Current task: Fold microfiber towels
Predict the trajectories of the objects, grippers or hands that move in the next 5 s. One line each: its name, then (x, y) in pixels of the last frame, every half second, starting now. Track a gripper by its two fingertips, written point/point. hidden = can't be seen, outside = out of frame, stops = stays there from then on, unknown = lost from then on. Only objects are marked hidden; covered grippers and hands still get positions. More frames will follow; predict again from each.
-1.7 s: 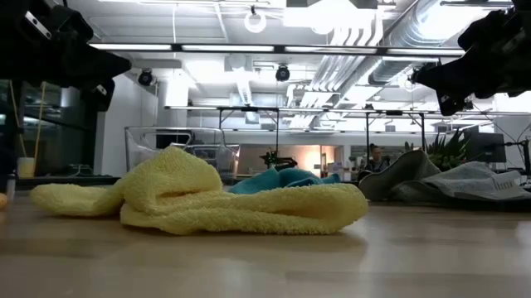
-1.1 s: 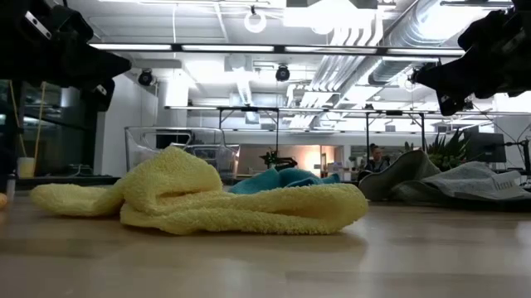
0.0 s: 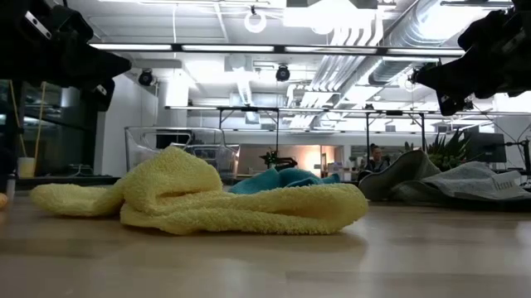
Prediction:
robot's left gripper: (129, 53)/(129, 53) (129, 53)/(129, 53) (129, 53)/(129, 53) (129, 53)/(129, 53) (129, 53)/(129, 53) (129, 53)/(129, 53) (129, 53)/(129, 53) (129, 53)/(129, 53) (129, 53)/(129, 53) (129, 53)/(129, 53) (134, 34)/(133, 34)

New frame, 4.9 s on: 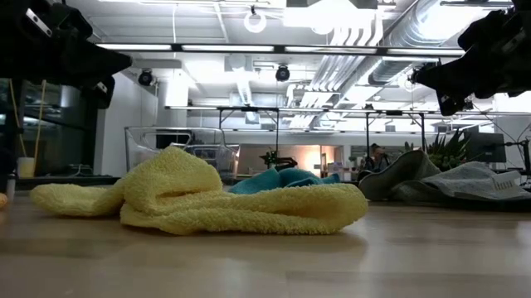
robot's left gripper: (130, 49)/(130, 49) (157, 4)/(156, 2) (154, 86)/(139, 76) (141, 158)/(124, 165) (152, 182)/(137, 190) (146, 190)/(145, 191) (95, 173)/(95, 173) (133, 157)/(122, 159) (146, 162)/(126, 163) (145, 187)/(123, 191) (134, 192)/(124, 193)
robot's right gripper: (417, 81)/(417, 81) (408, 63)/(408, 63) (405, 64)/(404, 65) (402, 61)/(398, 74) stops

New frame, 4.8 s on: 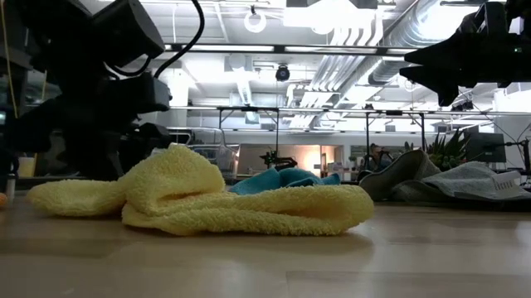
yellow microfiber towel: (207, 198) (207, 198) (202, 189) (195, 176) (186, 179) (169, 168) (170, 171) (173, 171) (176, 173) (179, 175) (179, 175)
robot's left gripper: (144, 189)/(123, 193) (129, 185)/(128, 185) (151, 106)/(151, 106) (156, 79)/(156, 79) (95, 78)/(95, 78) (66, 57)/(66, 57) (85, 56)/(85, 56) (93, 54)/(93, 54) (101, 60)/(101, 60) (114, 67)/(114, 67) (116, 66)/(116, 66)
robot's right gripper: (402, 60)/(398, 73) (402, 60)/(398, 73) (404, 49)/(397, 64) (395, 52)/(388, 67) (367, 48)/(361, 62) (286, 113)/(285, 118) (244, 189)/(244, 184) (240, 194)/(241, 189) (233, 196)/(236, 193) (234, 199)/(236, 196) (236, 199)/(236, 198)

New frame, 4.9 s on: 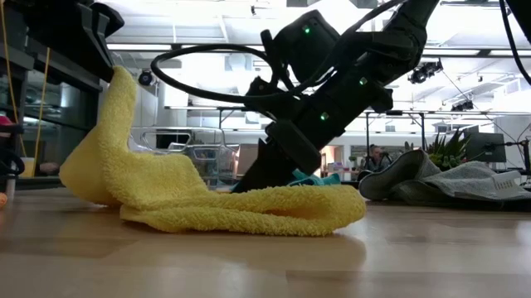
yellow microfiber towel: (179, 175) (192, 162) (222, 129) (233, 108) (229, 95) (225, 79) (227, 84) (218, 109) (207, 139) (202, 161) (198, 182)
robot's left gripper: (115, 66)/(115, 66) (134, 53)/(134, 53) outside outside outside outside outside outside (19, 95)/(19, 95) (74, 110)/(74, 110) (87, 144)/(87, 144)
robot's right gripper: (234, 197)/(234, 196) (256, 181)/(256, 181) (298, 59)/(298, 59) (318, 10)/(318, 10) outside outside outside outside (404, 128)/(404, 128) (356, 160)/(356, 160) (322, 163)/(322, 163)

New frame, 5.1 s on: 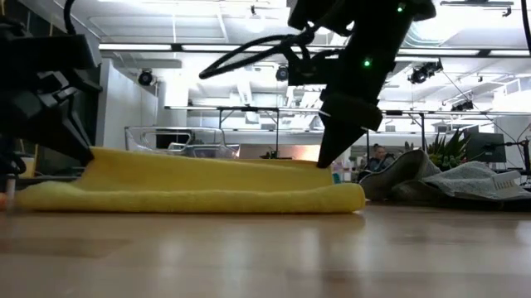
yellow microfiber towel: (197, 186) (198, 190) (199, 193) (199, 197) (199, 197) (199, 197) (205, 197) (220, 195) (299, 184) (315, 170) (295, 170)
robot's left gripper: (88, 145)/(88, 145) (90, 143)/(88, 147) (100, 104)/(95, 114) (99, 36)/(79, 18) (153, 3)/outside outside outside outside outside outside (159, 76)/(152, 70)
robot's right gripper: (322, 167)/(322, 167) (320, 170)/(320, 170) (335, 147)/(337, 138) (342, 134)/(349, 146) (338, 170)/(351, 184) (315, 195)/(333, 206) (332, 204)/(341, 205) (345, 205)/(345, 205) (380, 161)/(380, 161) (352, 117)/(352, 117) (307, 104)/(307, 104)

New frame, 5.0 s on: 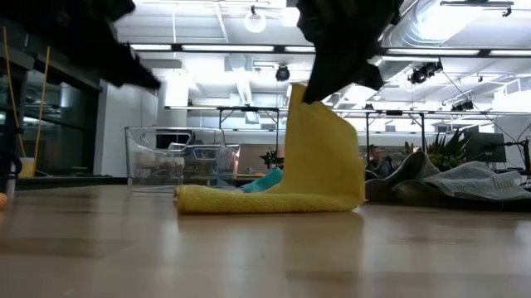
yellow microfiber towel: (295, 170) (276, 176) (267, 184) (261, 191) (260, 193) (260, 193) (258, 191) (256, 188) stops
robot's left gripper: (159, 76)/(152, 70) (153, 136)/(147, 136) (156, 135)/(149, 134) (156, 135)/(150, 134) (154, 101)/(140, 95) outside outside outside outside stops
robot's right gripper: (307, 104)/(307, 104) (275, 122)/(275, 122) (268, 124)/(268, 124) (244, 88)/(257, 105) (311, 162)/(313, 163) (307, 178)/(307, 178) (290, 175)/(290, 175) (280, 167)/(280, 167) (230, 144)/(230, 144) (272, 146)/(272, 146) (315, 150)/(317, 154)

